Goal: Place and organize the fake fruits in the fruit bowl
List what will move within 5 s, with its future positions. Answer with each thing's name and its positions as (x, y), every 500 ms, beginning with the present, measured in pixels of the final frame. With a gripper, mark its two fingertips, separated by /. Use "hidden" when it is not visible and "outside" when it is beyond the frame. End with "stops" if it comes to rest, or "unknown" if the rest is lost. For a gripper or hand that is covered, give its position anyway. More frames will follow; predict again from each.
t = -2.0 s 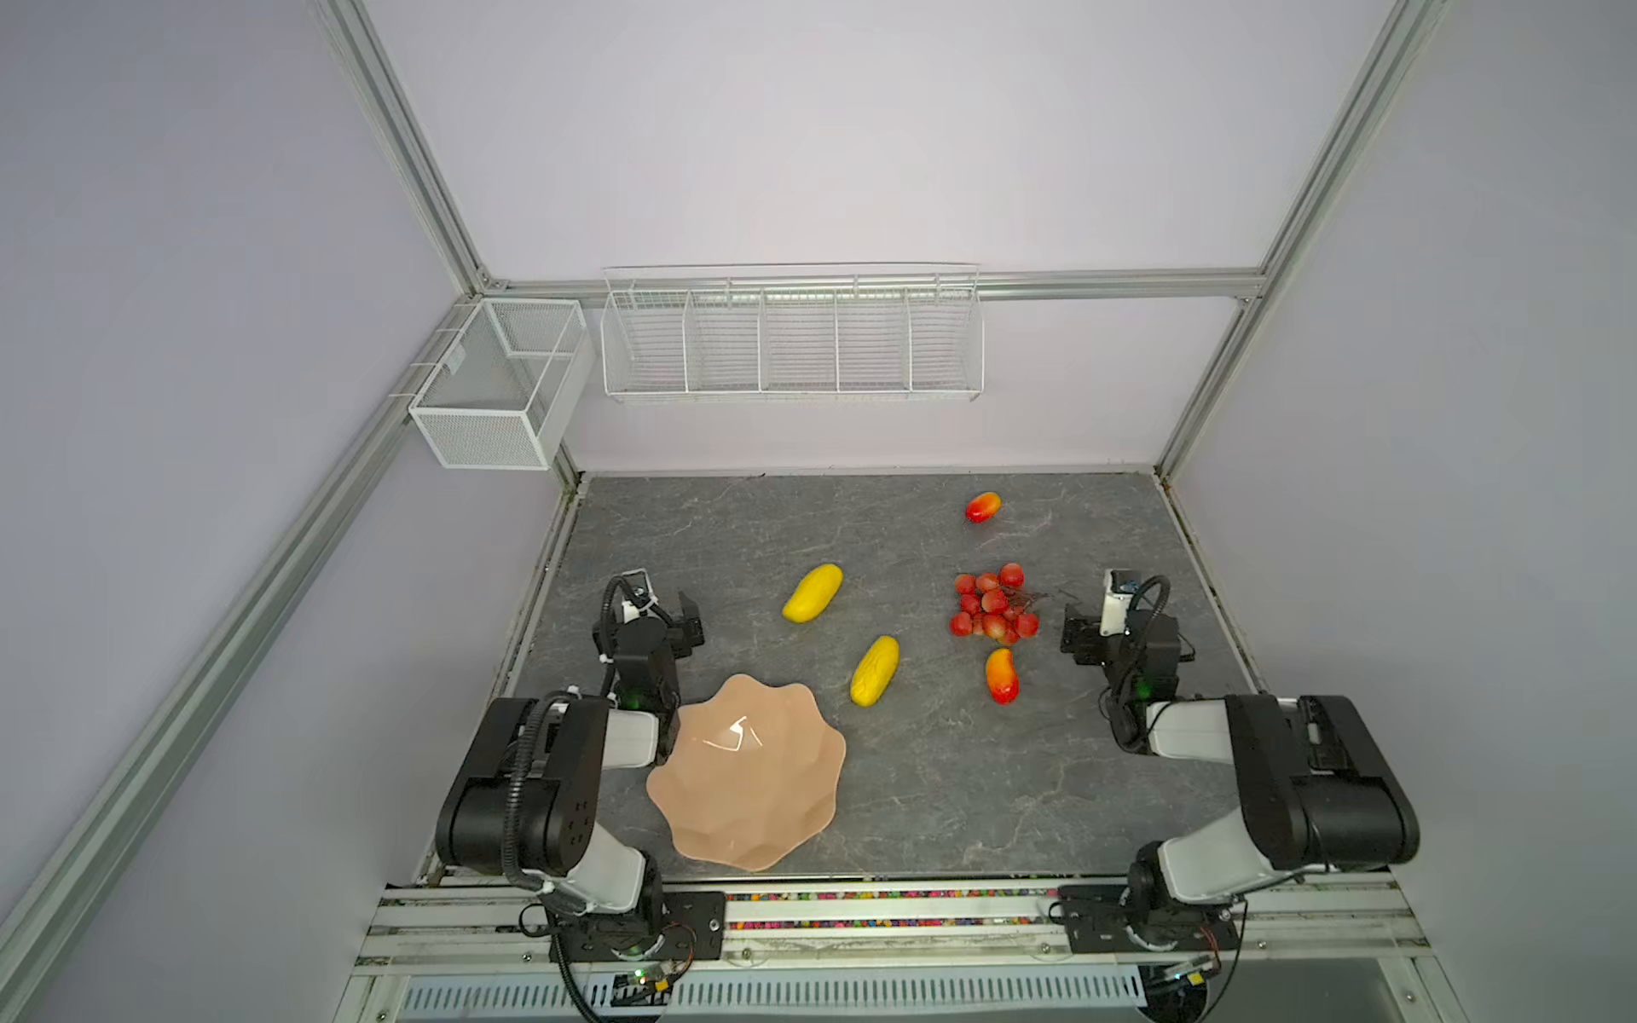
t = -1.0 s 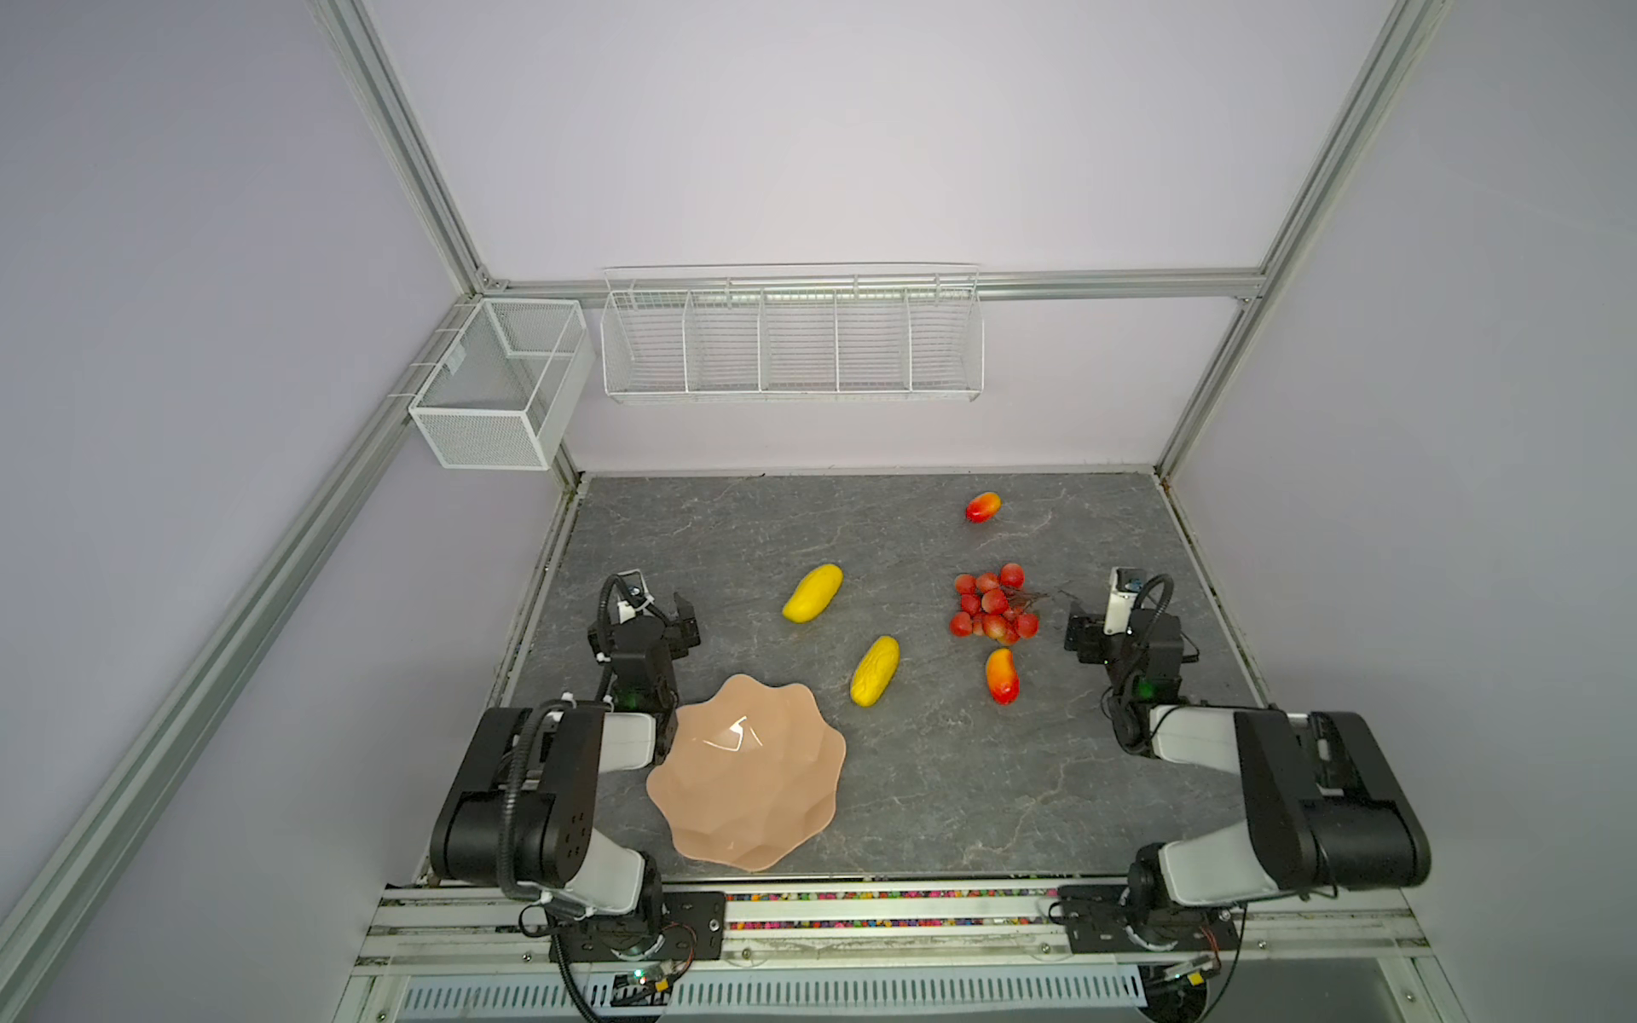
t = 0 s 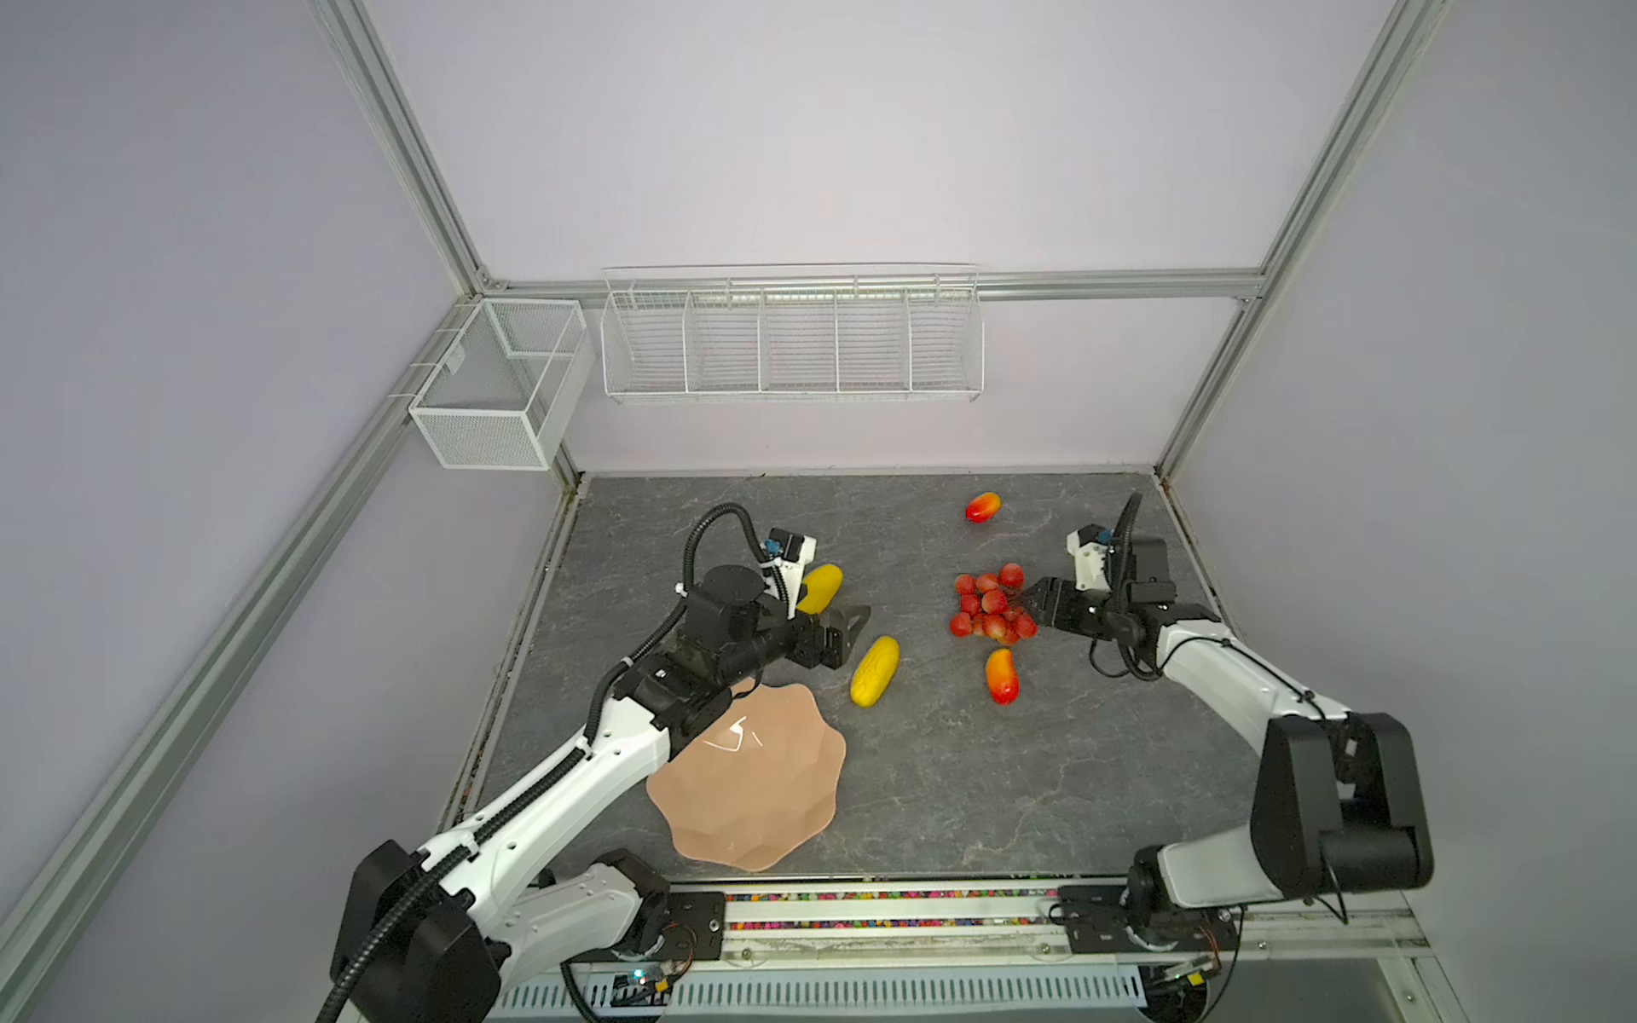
bunch of red fruits: (992, 606) (996, 607) (1005, 602) (959, 589) (832, 707) (764, 774) stops
robot's left gripper: (808, 589)/(867, 613) (815, 596)/(873, 618) (794, 595)/(857, 611) (708, 631)/(783, 628) (645, 707)/(721, 689) (647, 718)/(724, 700) (651, 713)/(727, 696) (677, 652)/(755, 647) (693, 641)/(768, 639) (695, 641)/(770, 640) (690, 653)/(764, 650)
robot's right gripper: (1021, 598)/(1053, 606) (1023, 592)/(1033, 596) (1044, 578)/(1048, 579) (977, 552)/(980, 551) (808, 671)/(810, 669) (773, 721)/(775, 720) (764, 713)/(786, 696) (806, 570)/(852, 568) (796, 586)/(846, 588) (803, 591)/(831, 592) (826, 596)/(848, 594)

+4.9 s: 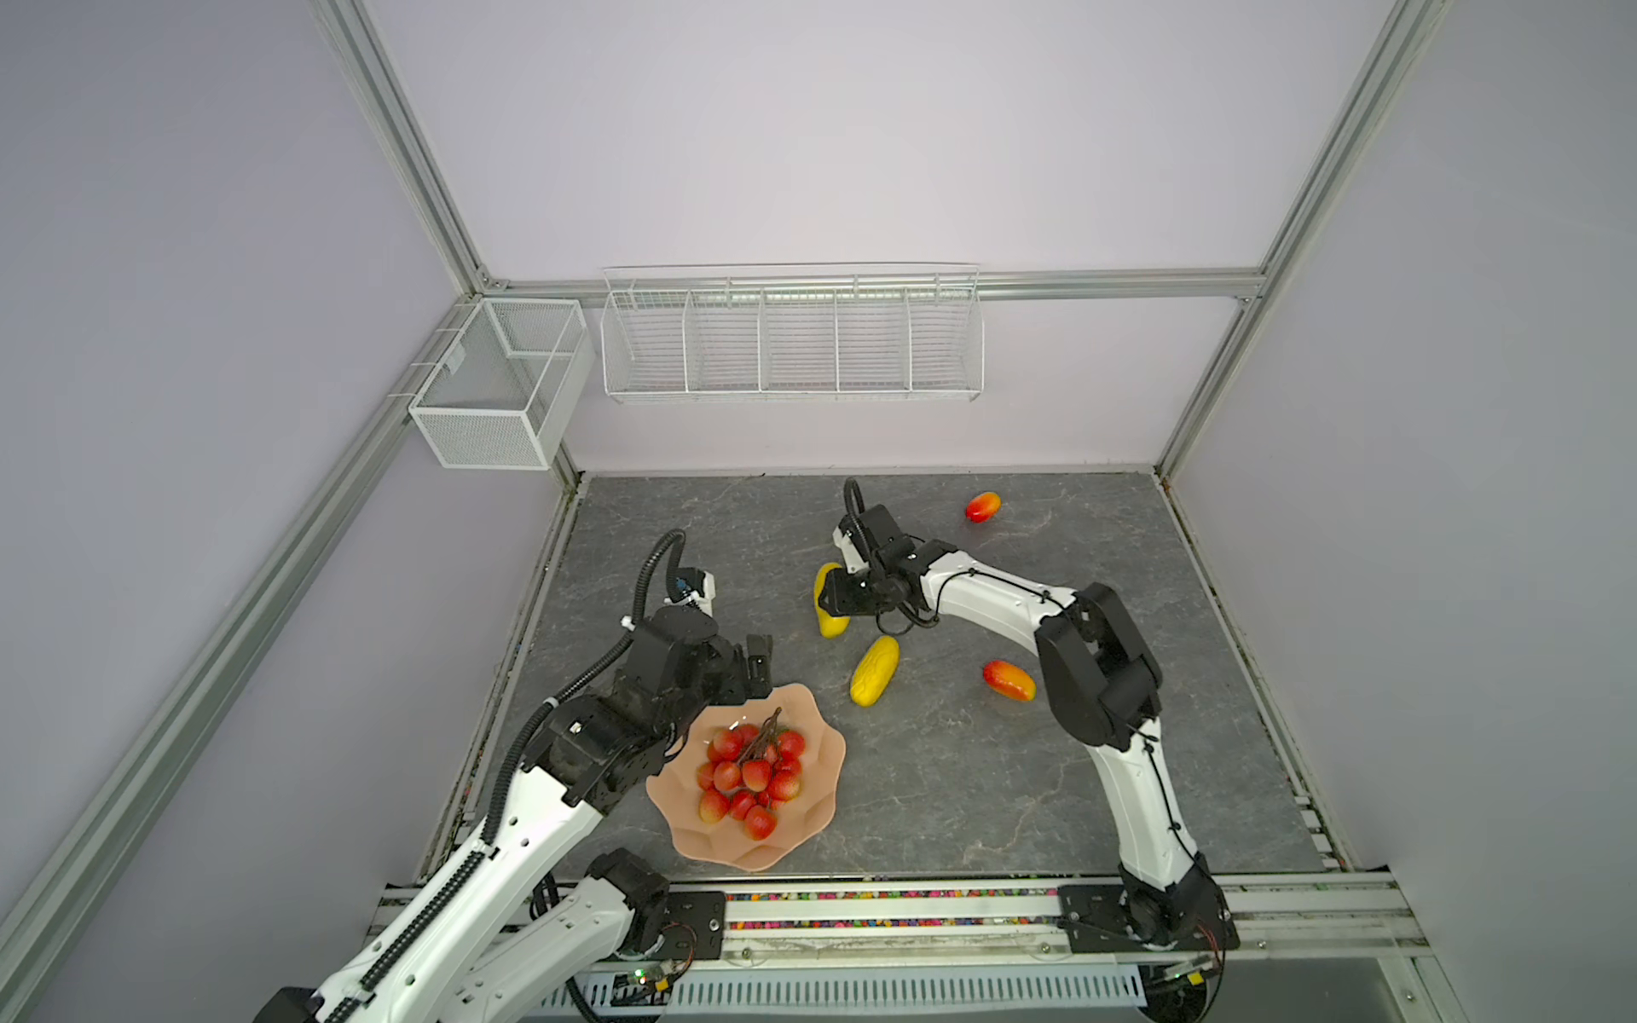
oblong yellow fruit: (831, 601) (802, 656) (790, 683) (785, 709) (780, 720) (778, 719) (778, 719) (778, 719) (778, 719) (778, 719) hidden
oblong yellow fruit: (875, 670) (875, 670) (875, 670) (875, 670) (875, 670) (875, 670) (873, 676) (872, 680) (874, 680) (879, 674) (784, 728)
robot's left gripper: (694, 644)/(768, 643) (671, 690)/(745, 682) (672, 699)/(746, 691) (674, 697)/(747, 688) (697, 694)/(767, 688) (722, 702)/(789, 698) (718, 700)/(786, 696) (690, 705)/(759, 699) (686, 709)/(755, 700) (690, 709)/(759, 700) (654, 713)/(727, 697)
robot's right gripper: (820, 601)/(842, 601) (791, 650)/(809, 637) (786, 700)/(800, 680) (778, 711)/(795, 682) (816, 652)/(856, 627) (852, 657)/(899, 653) (860, 662)/(889, 660) (835, 656)/(860, 649) (852, 675)/(892, 658) (870, 685)/(890, 676) (785, 733)/(795, 710)

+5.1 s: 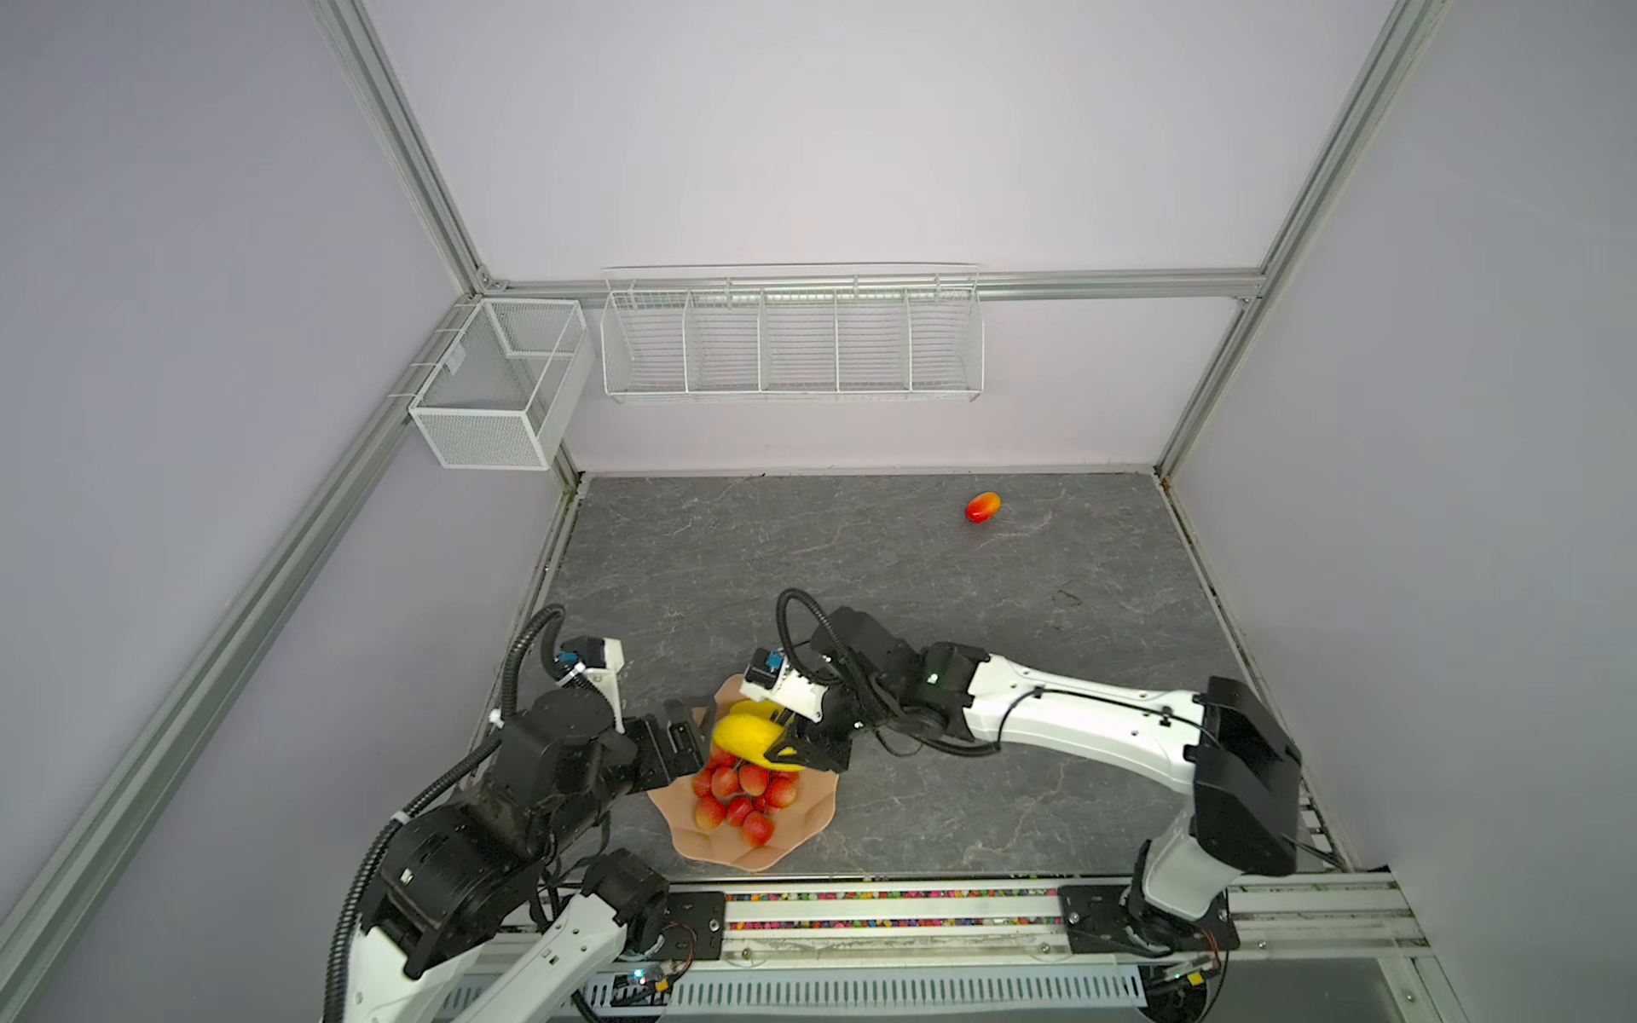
oblong yellow fruit: (760, 742) (747, 806) (746, 839) stops
red-orange mango: hidden (1010, 680) (1010, 680) (1010, 680) (1010, 680) (1010, 680) (1010, 683) (909, 679) (837, 739) (813, 765) (807, 776)
robot's left gripper: (639, 722)/(713, 703) (604, 750)/(680, 724) (599, 754)/(676, 728) (666, 726)/(736, 711) (795, 663)/(856, 664) (797, 655)/(858, 658) (796, 657)/(857, 660) (748, 671)/(815, 674) (699, 694)/(771, 692) stops
robot's right gripper: (769, 758)/(775, 733) (744, 844)/(743, 814) (753, 855)/(753, 806) (810, 735)/(829, 678) (988, 670)/(1045, 652) (988, 684)/(1030, 672) (987, 684)/(1017, 676) (893, 666)/(919, 653) (811, 736)/(841, 730) (792, 760)/(822, 754) (782, 766)/(823, 757)

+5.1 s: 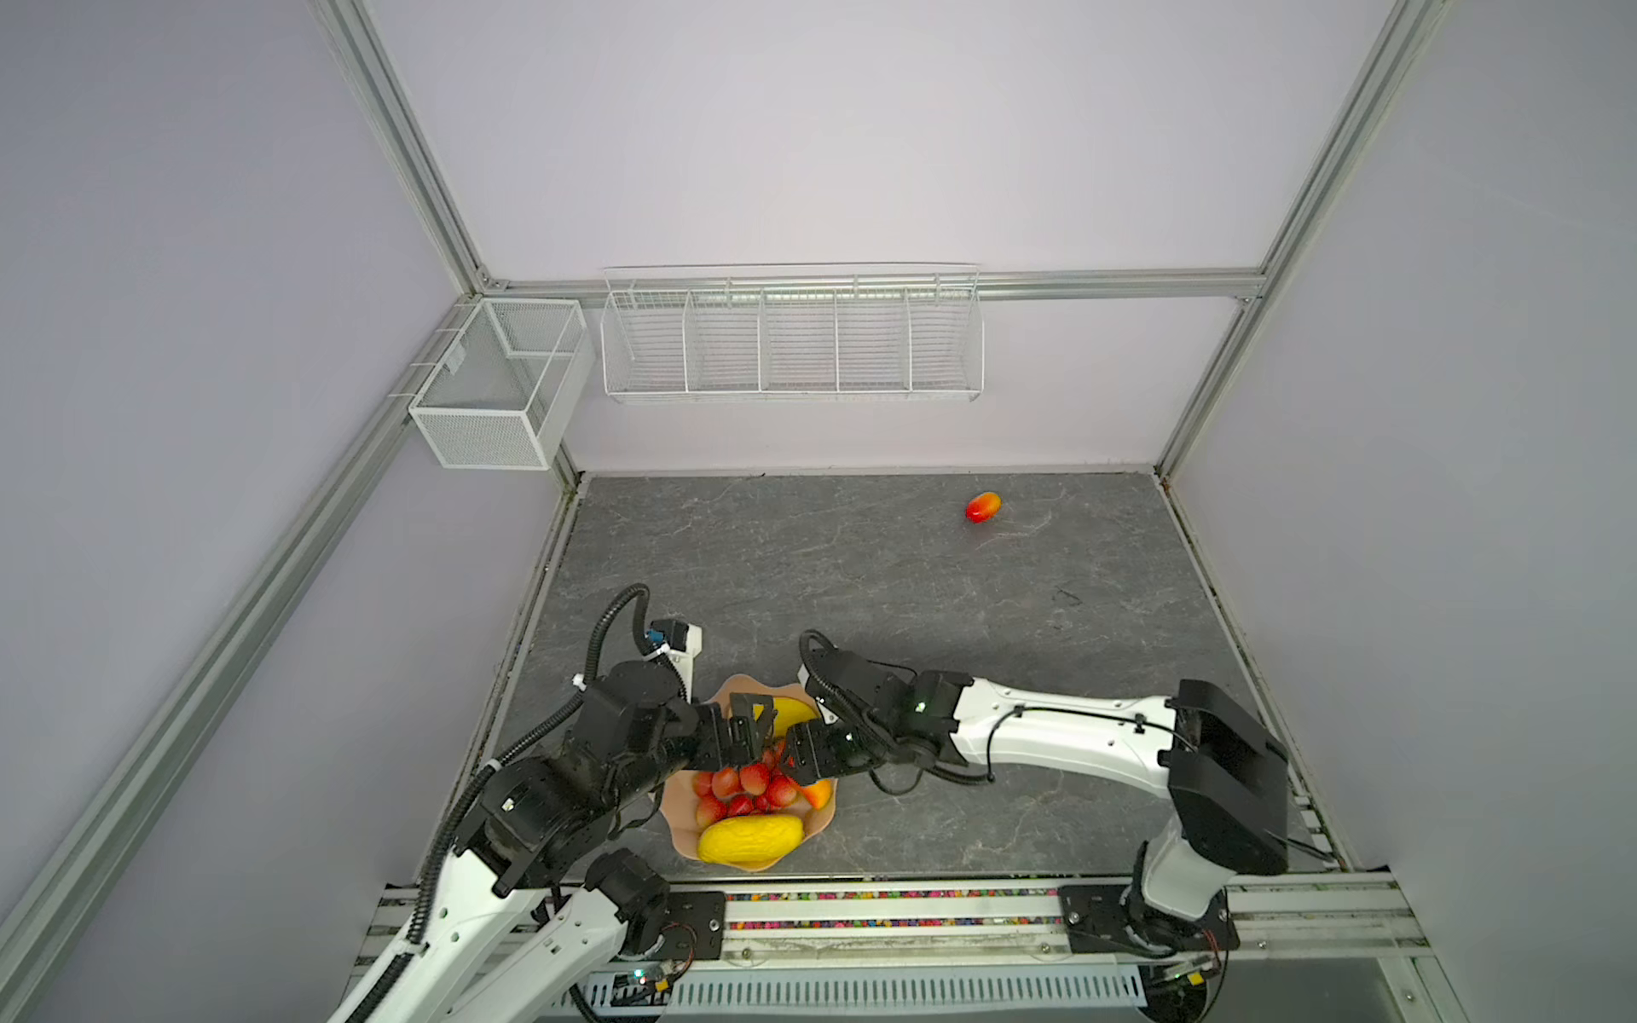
red-orange mango: (982, 506) (982, 506) (982, 506) (982, 506) (985, 508) (989, 511) (978, 538) (885, 591) (735, 678) (671, 772) (675, 775)
robot's left gripper: (700, 703)/(769, 703) (719, 687)/(787, 689) (776, 620)/(842, 630) (773, 619)/(836, 622) (781, 622)/(842, 625) (777, 620)/(838, 621) (764, 614)/(827, 615) (674, 698)/(745, 677) (582, 750)/(655, 716) (563, 775)/(639, 740) (562, 776)/(638, 742)
robot's right gripper: (781, 766)/(825, 756) (827, 696)/(882, 688) (943, 525)/(993, 536) (964, 516)/(1011, 525) (964, 496)/(1006, 511) (979, 496)/(1011, 510) (985, 528)/(1007, 536) (865, 579)/(888, 575) (693, 699)/(714, 682) (642, 774)/(663, 754) (648, 786)/(675, 760)

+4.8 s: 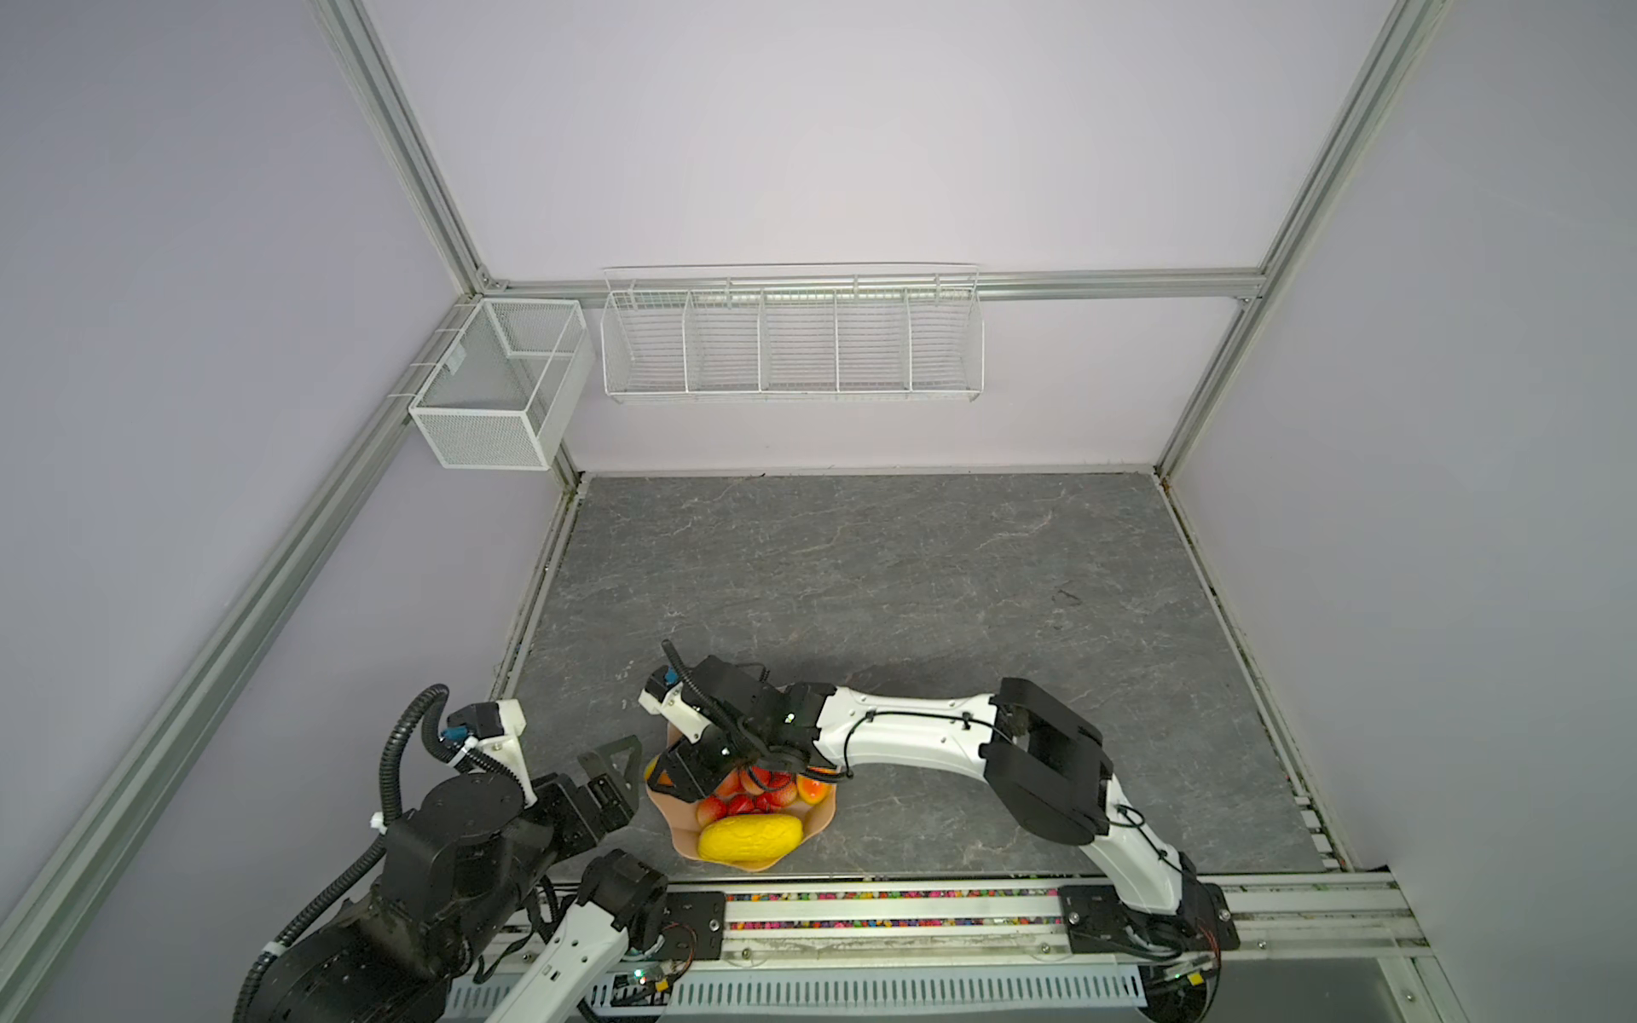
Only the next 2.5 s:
robot's left gripper: (562, 776)/(638, 742) (567, 770)/(642, 739) (625, 656)/(705, 635) (617, 619)/(686, 601) stops
robot's right gripper: (650, 784)/(673, 763) (646, 785)/(681, 750) (781, 604)/(825, 586) (1046, 626)/(1108, 614) (1074, 626)/(1132, 626) (1062, 609)/(1116, 608)

